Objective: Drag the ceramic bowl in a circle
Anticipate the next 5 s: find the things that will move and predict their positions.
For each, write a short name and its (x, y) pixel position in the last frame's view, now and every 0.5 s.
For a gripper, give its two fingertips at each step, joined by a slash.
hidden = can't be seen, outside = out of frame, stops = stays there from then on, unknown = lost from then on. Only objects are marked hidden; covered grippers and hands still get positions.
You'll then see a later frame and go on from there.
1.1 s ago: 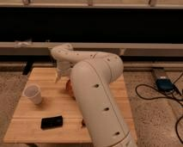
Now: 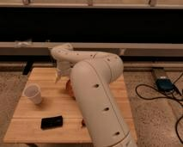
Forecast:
reddish-brown ceramic bowl: (77, 88) (77, 88) (77, 88) hidden hidden (77, 87) (73, 83) (65, 83) (59, 87) (70, 89) (78, 88)
robot's right gripper: (55, 84)/(73, 82) (55, 84)/(73, 82) (54, 85)/(71, 82) (54, 87)/(71, 84) (59, 89)/(70, 87) (64, 88)/(65, 88) (61, 83)/(62, 83) (50, 85)/(51, 84) (45, 90)/(46, 89) (59, 93)/(61, 93) (68, 87)/(69, 87)

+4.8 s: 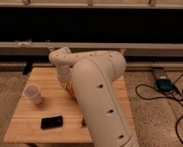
reddish-brown ceramic bowl: (78, 88) hidden hidden hidden (65, 89) (74, 90) (81, 87) hidden (59, 87) (65, 90) (74, 91)
robot's right gripper: (66, 90)/(67, 90) (64, 83)/(65, 83) (54, 82)/(55, 81) (47, 87)/(48, 86) (51, 93)/(52, 93) (61, 95)/(62, 94) (68, 88)/(69, 88) (63, 84)/(64, 84) (49, 89)/(50, 88) (50, 94)/(53, 93) (59, 96)/(72, 92)

